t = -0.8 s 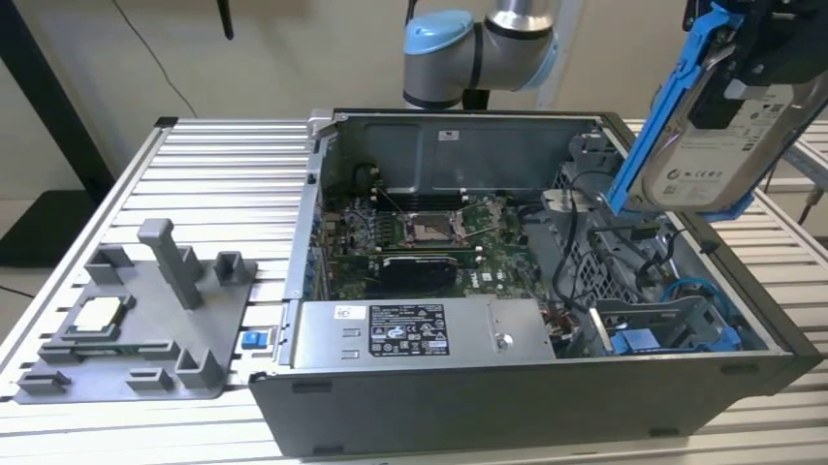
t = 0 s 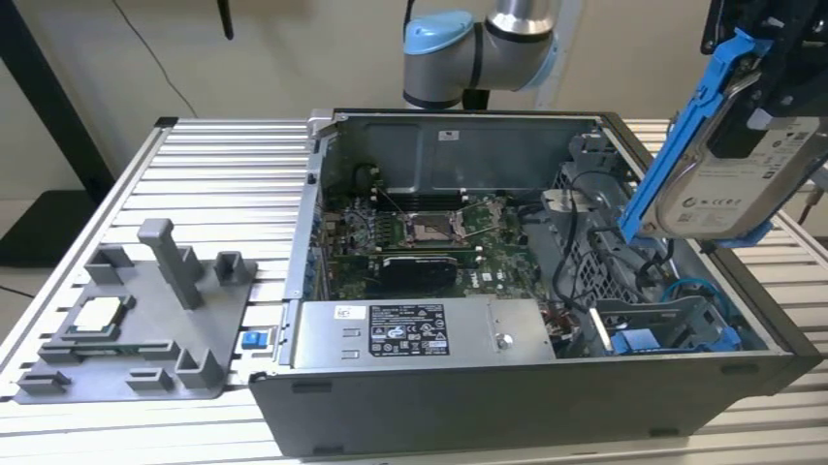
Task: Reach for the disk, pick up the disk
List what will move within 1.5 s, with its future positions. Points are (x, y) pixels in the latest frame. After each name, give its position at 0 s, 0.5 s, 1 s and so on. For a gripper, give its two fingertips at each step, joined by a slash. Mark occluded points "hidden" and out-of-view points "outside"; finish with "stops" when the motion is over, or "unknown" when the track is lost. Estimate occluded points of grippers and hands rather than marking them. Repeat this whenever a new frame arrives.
hard disk in blue caddy: (740, 143) (740, 150) (740, 157) (739, 165)
gripper: (732, 139)/(732, 139) (734, 148)/(734, 148) (736, 157)/(736, 157) (734, 164)/(734, 164)

